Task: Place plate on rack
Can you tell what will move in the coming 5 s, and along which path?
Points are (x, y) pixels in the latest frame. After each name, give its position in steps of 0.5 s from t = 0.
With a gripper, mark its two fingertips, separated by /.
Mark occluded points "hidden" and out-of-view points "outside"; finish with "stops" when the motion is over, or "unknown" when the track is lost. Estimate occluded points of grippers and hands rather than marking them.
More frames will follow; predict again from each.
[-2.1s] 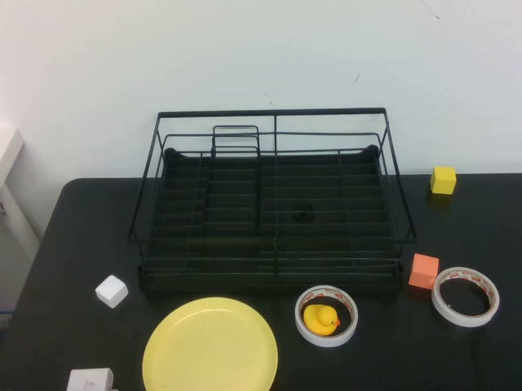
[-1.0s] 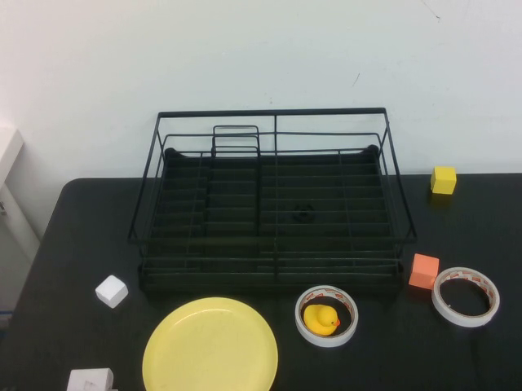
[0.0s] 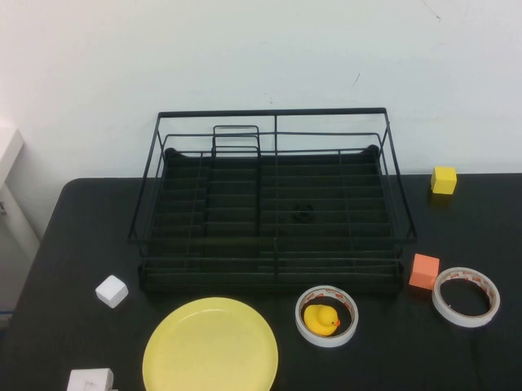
robot's left gripper: outside outside (34, 320)/(34, 320) (100, 340)/(105, 338) (116, 315)/(150, 311) (131, 342)/(164, 343) (131, 350)/(164, 346) (134, 320)/(140, 319) (107, 272)/(107, 272) (61, 302)/(61, 302) (33, 297)/(33, 297)
robot's right gripper: outside outside outside outside outside outside outside (397, 349)/(397, 349) (300, 364)/(300, 363) (268, 379)/(293, 377) (252, 359)/(277, 364)

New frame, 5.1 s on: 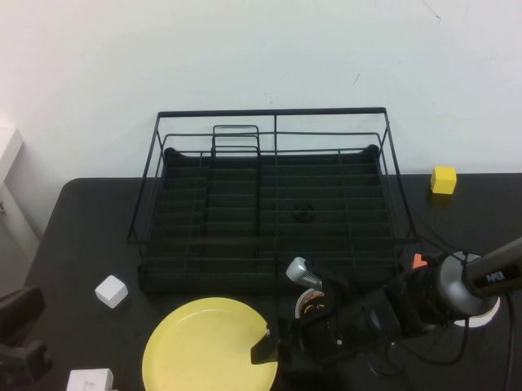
yellow plate: (210, 351) (206, 353) (206, 353) (206, 353) (206, 350) (205, 340) (157, 319) (129, 312) (114, 315) (109, 318) (110, 308)
robot's left gripper: (33, 297)/(33, 297) (36, 298)/(36, 298) (43, 298)/(43, 298) (53, 300)/(53, 300) (60, 299)/(60, 299) (63, 301)/(63, 301) (68, 327)/(80, 326) (4, 343)/(49, 331) outside/(54, 335) (30, 339)/(37, 337) (35, 329)/(41, 328)
robot's right gripper: (252, 358)/(277, 364) (249, 356)/(272, 368) (240, 358)/(261, 374) (258, 348)/(280, 363) (251, 346)/(270, 358) (262, 363)/(263, 363) (228, 307)/(229, 308) (216, 300)/(216, 300) (194, 298)/(194, 298) (191, 290)/(192, 289) (179, 301)/(192, 287)

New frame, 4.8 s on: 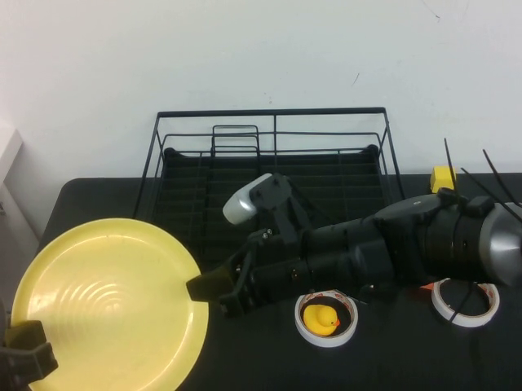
yellow plate: (110, 311) (109, 287) (105, 239) (133, 138) (184, 86) (225, 103) (234, 126) (232, 108) (234, 127) (237, 146) (238, 153)
robot's left gripper: (35, 339)/(41, 337) (37, 318)/(43, 317) (29, 268)/(35, 268) (48, 131)/(55, 135) (128, 102)/(133, 105) (171, 79)/(175, 82) (198, 90)/(200, 94) (200, 74)/(202, 77) (209, 103)/(211, 106) (208, 106)/(225, 128) (231, 49)/(233, 50)
robot's right gripper: (188, 292)/(191, 289) (186, 282)/(202, 262) (275, 249)/(274, 244) (511, 302)/(511, 301) (514, 387)/(514, 387) (517, 383)/(517, 382) (515, 378)/(515, 377) (516, 377)/(516, 376) (516, 370)/(517, 370) (514, 363)/(514, 362) (513, 358)/(514, 358)

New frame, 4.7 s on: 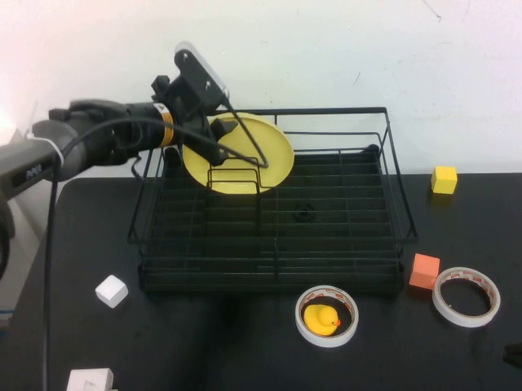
robot's left gripper: (220, 104)/(234, 121) outside outside outside outside outside outside outside outside outside outside
robot's right gripper: (513, 359)/(513, 359) (514, 360)/(514, 359) (513, 356)/(513, 356) (513, 354)/(513, 354) outside outside outside outside outside outside outside

